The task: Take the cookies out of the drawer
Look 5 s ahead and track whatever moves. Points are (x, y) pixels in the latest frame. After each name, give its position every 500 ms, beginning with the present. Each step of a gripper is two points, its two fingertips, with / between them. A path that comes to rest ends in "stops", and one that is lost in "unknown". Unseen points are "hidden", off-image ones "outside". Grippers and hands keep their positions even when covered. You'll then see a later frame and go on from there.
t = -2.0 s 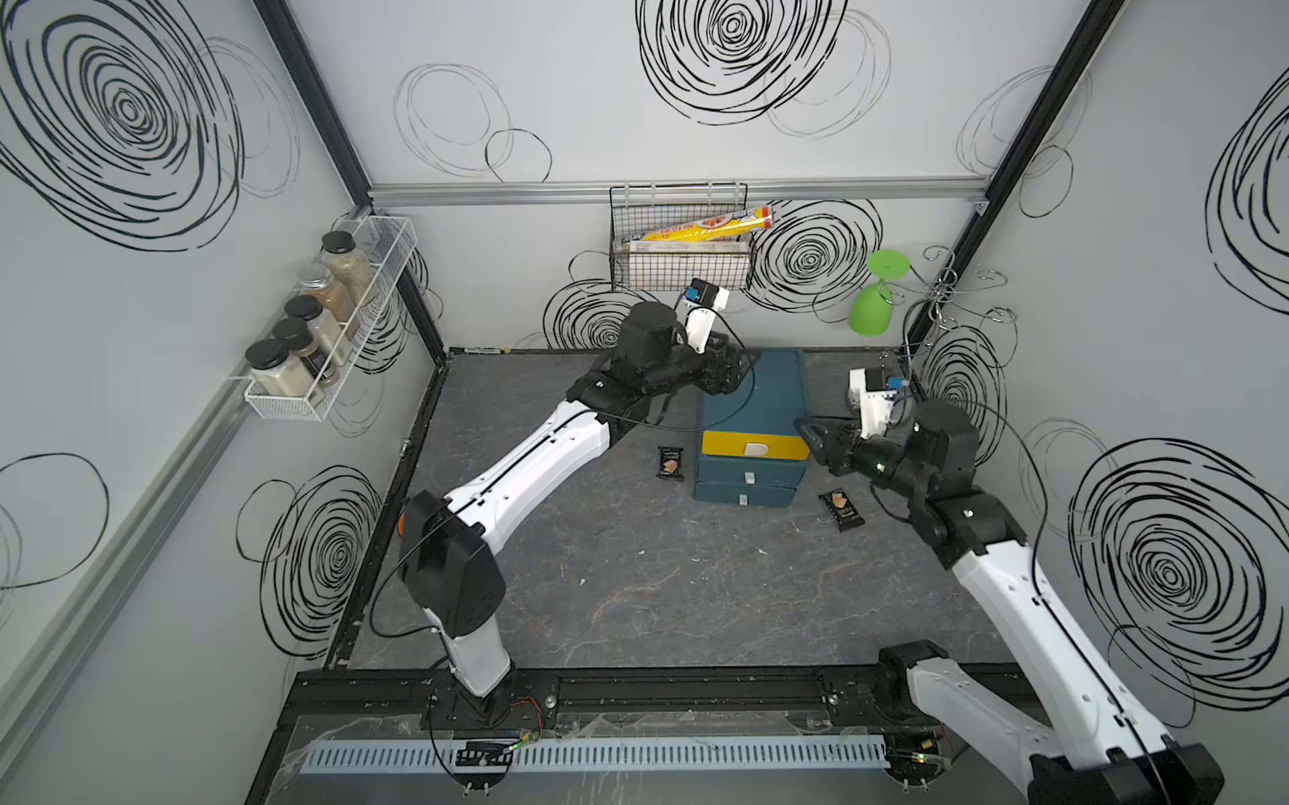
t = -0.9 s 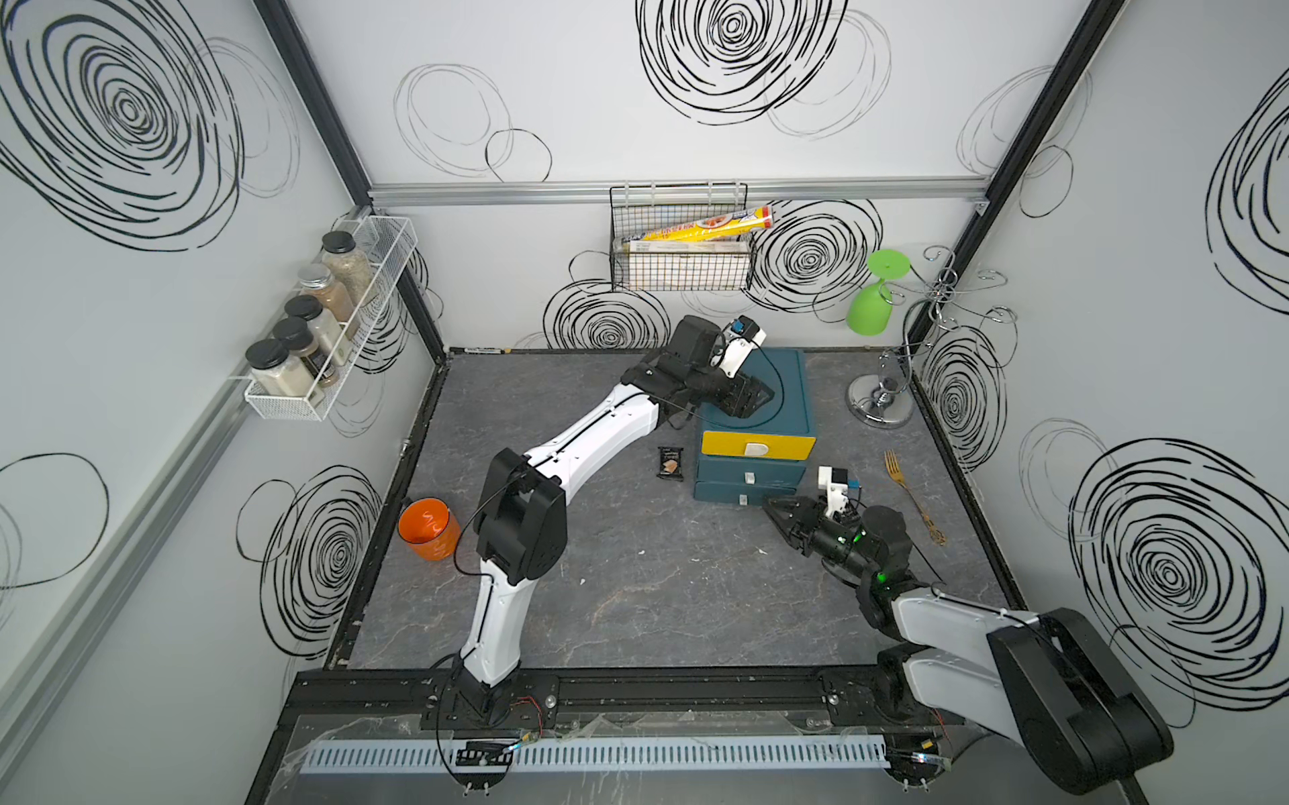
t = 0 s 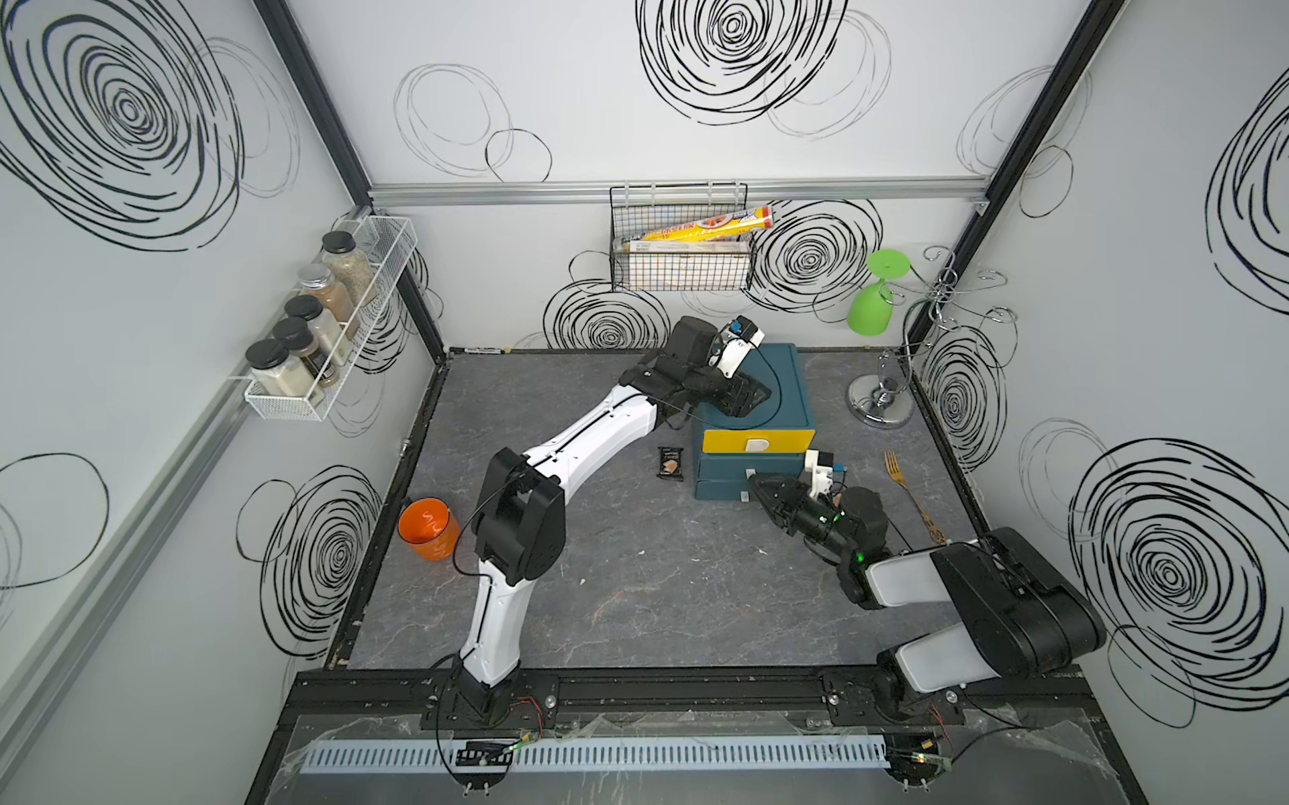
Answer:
teal drawer with white pull tab: (747, 463) (747, 460) (745, 459) (753, 468) (759, 482) (759, 487) stops
green cookie packet: hidden hidden hidden (771, 465) (775, 478) (777, 482) stops
green cookie packet: hidden hidden hidden (731, 473) (735, 486) (735, 492) stops
robot's right gripper: (749, 479)/(751, 485) (749, 476)/(750, 478) (750, 475)/(750, 475) (760, 503)/(760, 503) (766, 523)/(766, 523) (766, 529)/(766, 529) (760, 535)/(760, 535) (757, 538)/(763, 550) (763, 522)/(777, 530) (757, 455)/(791, 442) (756, 487)/(780, 459)

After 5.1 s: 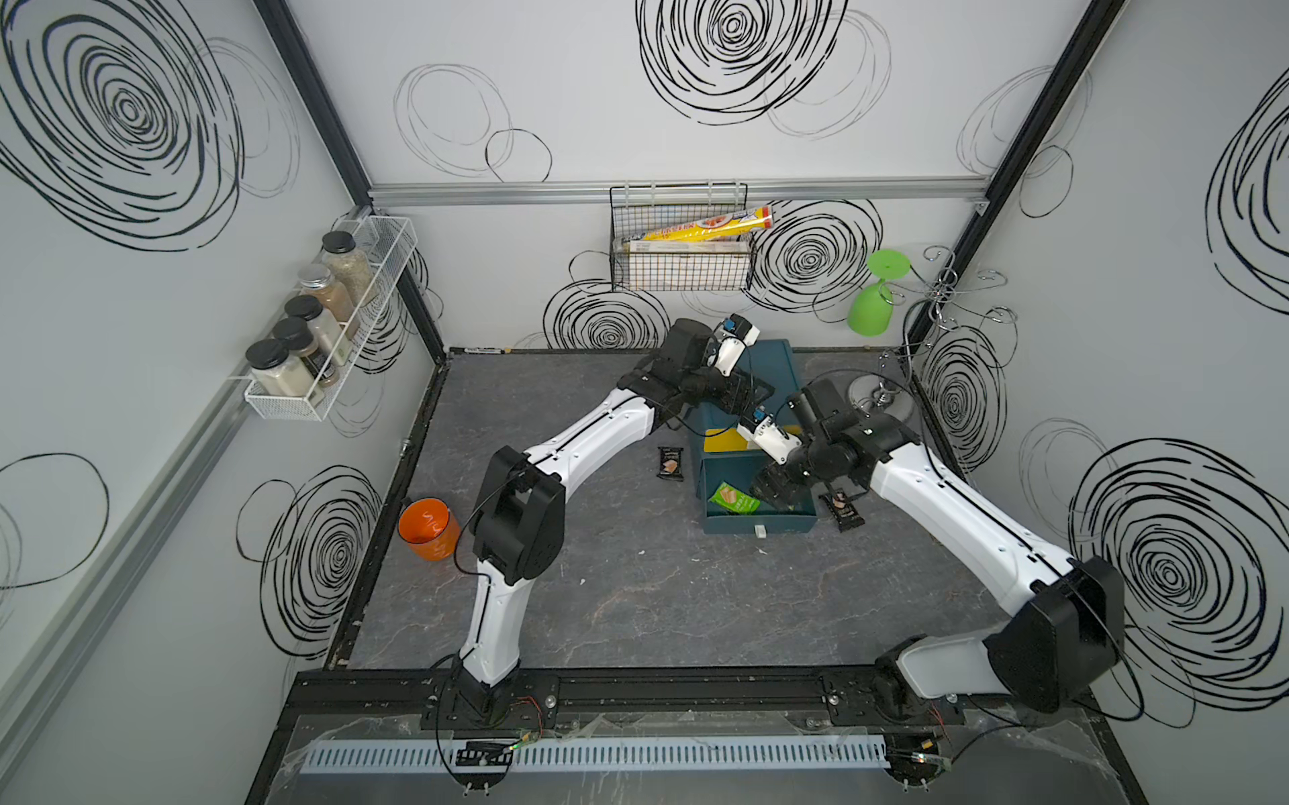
teal cabinet with yellow front: (749, 419) (749, 419) (746, 416) (735, 410) (733, 409) (733, 409) (733, 409) (732, 409) stops
green cookie packet: (775, 491) (775, 491) hidden (765, 475) (765, 475) (765, 475) (765, 475) (765, 475) (765, 475) (764, 468) (762, 460)
robot's left gripper: (749, 378)/(772, 391) (749, 378)/(771, 391) (747, 378)/(770, 392) (737, 373)/(760, 385) (735, 372)/(757, 384) (734, 369)/(756, 381) (733, 366)/(755, 378) (732, 365)/(754, 377) (730, 364)/(752, 376) (723, 360)/(744, 371) (720, 359)/(742, 370)
robot's right gripper: (753, 492)/(776, 467) (760, 488)/(789, 469) (759, 504)/(788, 487) (760, 486)/(784, 465) (770, 493)/(794, 469) (768, 488)/(789, 463) (771, 490)/(784, 458) (764, 491)/(772, 457) (764, 490)/(772, 455) (765, 475)/(769, 455) (769, 458)/(773, 445)

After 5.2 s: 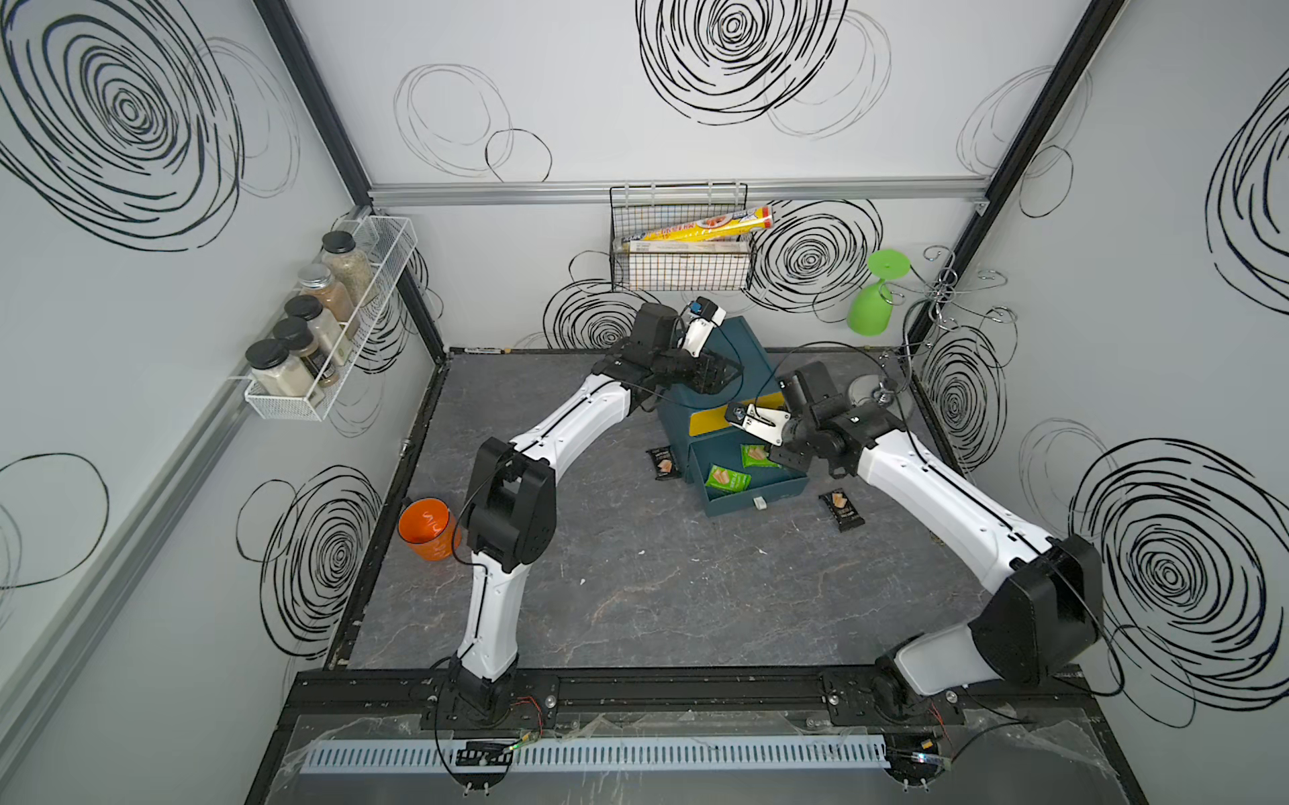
teal cabinet with yellow front: (721, 402) (721, 402) (717, 400) (710, 395) (706, 391) stops
robot's right gripper: (772, 444)/(778, 427) (758, 471)/(763, 439) (755, 474)/(759, 438) (755, 472)/(762, 426) (750, 467)/(756, 433) (750, 454)/(752, 439) (754, 436)/(757, 424) (748, 445)/(755, 414) (748, 460)/(756, 421) (748, 456)/(757, 416) (747, 445)/(751, 430)

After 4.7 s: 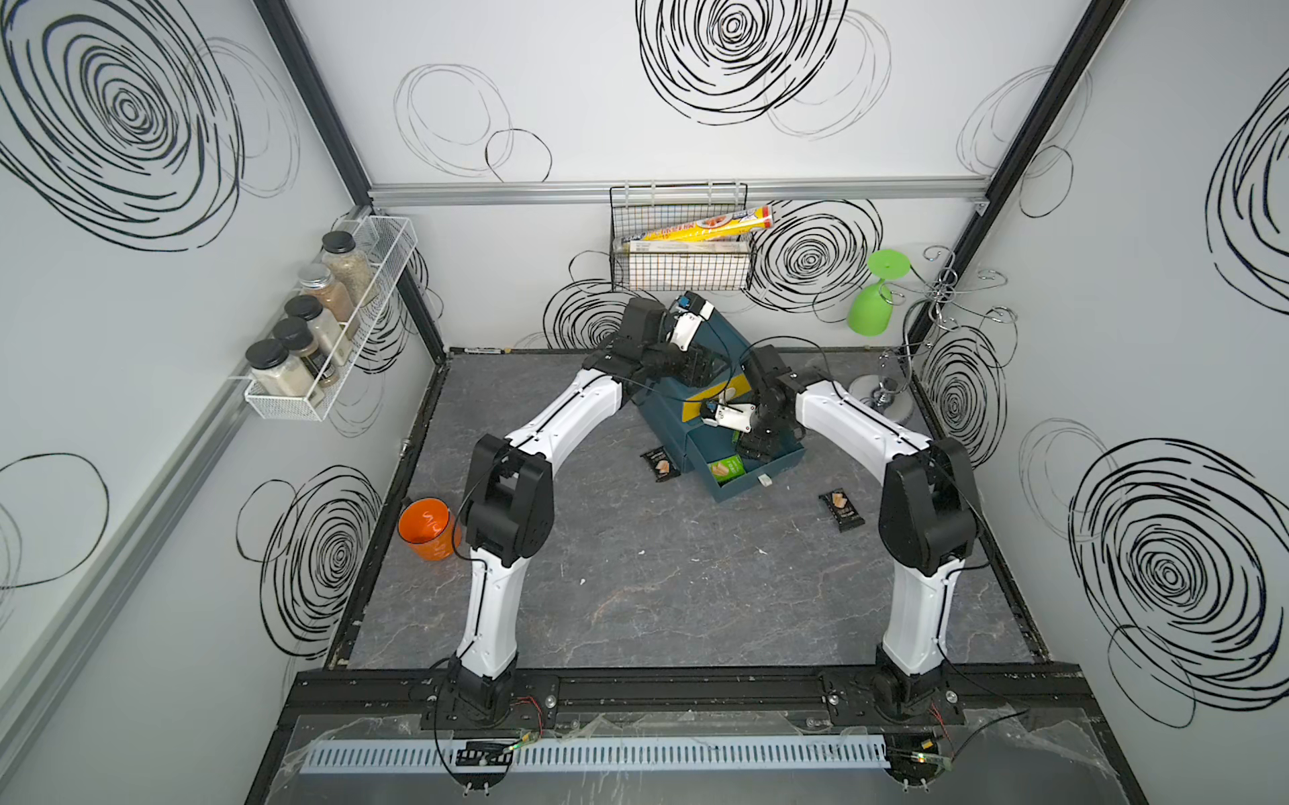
robot's left gripper: (709, 353)/(730, 363) (709, 352)/(730, 363) (709, 352)/(731, 363) (708, 353)/(727, 361) (705, 351)/(719, 356) (702, 349)/(715, 353) (701, 348)/(714, 352) (700, 347)/(713, 352) (698, 345)/(713, 349) (682, 340)/(696, 335) (656, 315)/(665, 306)
robot's right gripper: (747, 455)/(754, 424) (747, 441)/(750, 430) (748, 429)/(753, 415) (744, 438)/(755, 408) (746, 449)/(759, 411) (747, 452)/(761, 411) (748, 440)/(756, 419) (747, 425)/(750, 418) (747, 422)/(755, 405) (743, 421)/(754, 399) (748, 397)/(766, 370)

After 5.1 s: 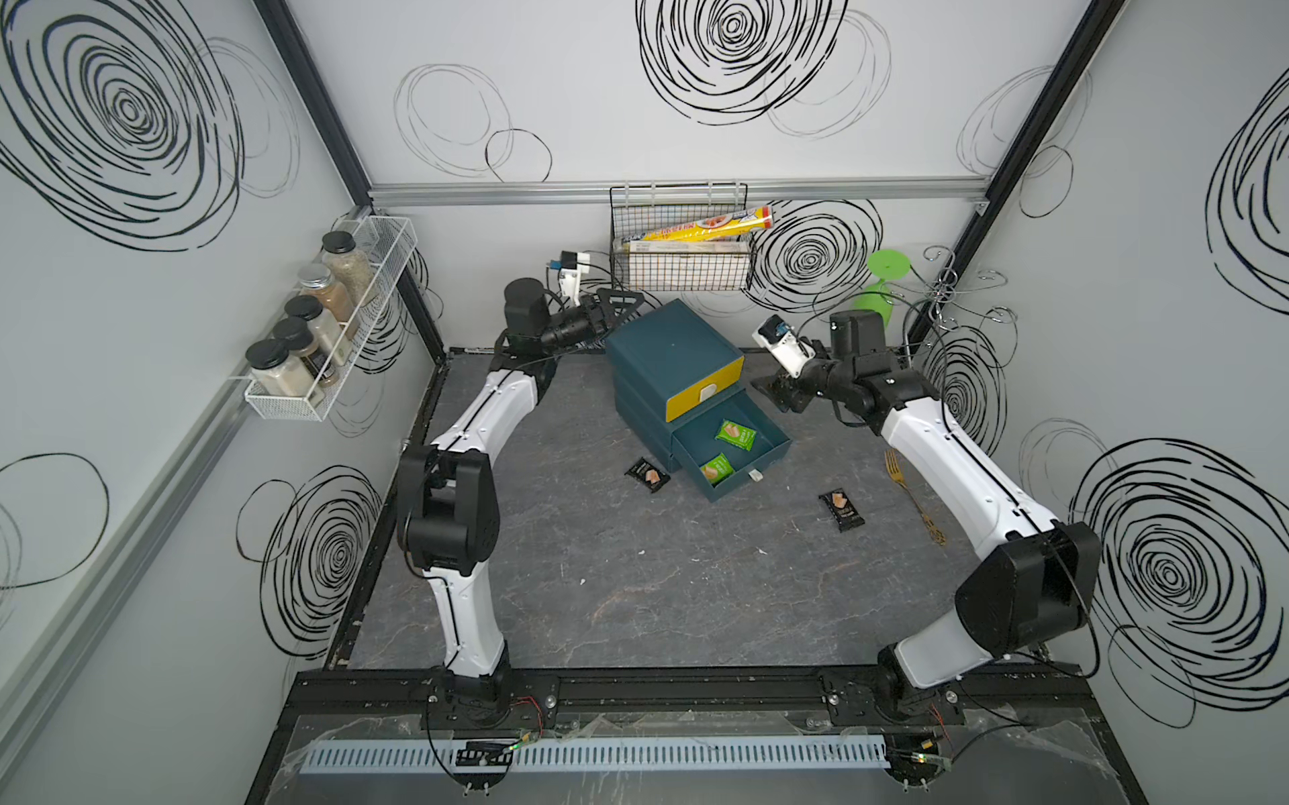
teal cabinet with yellow front: (675, 384) (675, 384) (676, 397) (681, 419) (689, 439) stops
teal drawer with white pull tab: (729, 445) (729, 445) (738, 459) (746, 486) (733, 521) (733, 521) (733, 521) (733, 521) (733, 521) (737, 515) (735, 508)
green cookie packet: (735, 435) (735, 435) (742, 447) (750, 472) (745, 509) (745, 509) (745, 509) (745, 509) (745, 509) (746, 504) (745, 497)
green cookie packet: (715, 469) (715, 469) (726, 484) (736, 514) (713, 547) (713, 547) (713, 547) (713, 547) (713, 547) (719, 543) (719, 536)
black cookie packet: (647, 475) (647, 475) (644, 479) (638, 487) (630, 495) stops
robot's left gripper: (634, 306)/(644, 297) (598, 312)/(613, 302) (620, 330)/(634, 321) (650, 371)/(664, 363) (658, 364)/(674, 356) (610, 299)/(631, 294) (684, 344)/(703, 345) (696, 368)/(714, 369) (698, 364)/(715, 365) stops
robot's right gripper: (754, 383)/(776, 357) (764, 340)/(783, 334) (736, 350)/(751, 348) (744, 384)/(760, 380) (760, 403)/(786, 395) (792, 418)/(824, 398) (773, 487)/(794, 447) (753, 501)/(757, 458) (753, 534)/(755, 493) (745, 528)/(748, 487) (742, 517)/(745, 484)

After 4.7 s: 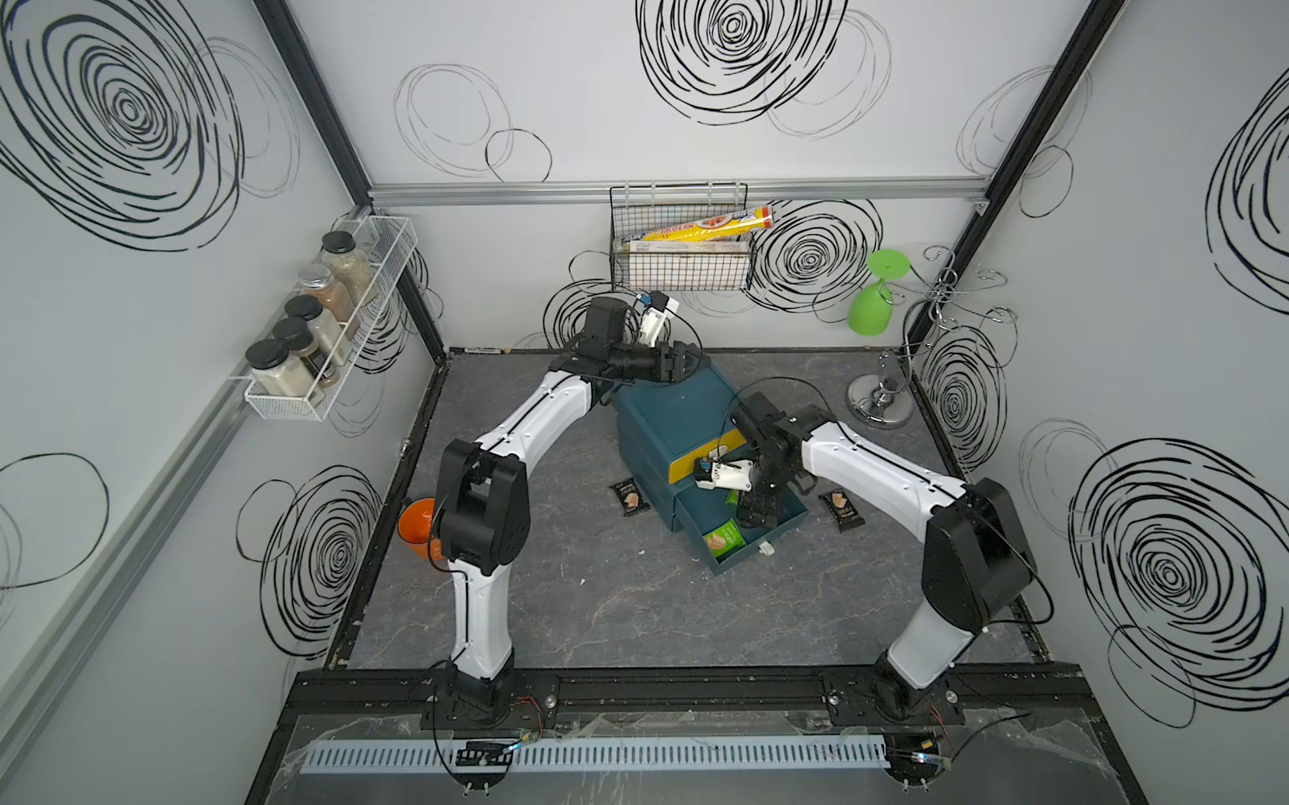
green cookie packet: (747, 501) (743, 495) (747, 489) (784, 452) (800, 469) (802, 489) stops
robot's left gripper: (693, 361)/(710, 362) (690, 358)/(707, 359) (689, 358)/(706, 359) (689, 358)/(706, 359) (691, 358)/(708, 359) (690, 357)/(708, 359) (692, 344)/(714, 339) (726, 382)/(759, 413) (714, 467)/(746, 507) (719, 459)/(737, 503) (725, 489)/(732, 530)
robot's right gripper: (746, 525)/(749, 484) (740, 506)/(742, 487) (743, 495)/(746, 478) (773, 457)/(780, 438) (805, 455)/(818, 444) (787, 486)/(803, 478) (789, 450)/(808, 443) (766, 432)/(774, 431) (745, 432)/(752, 430) stops

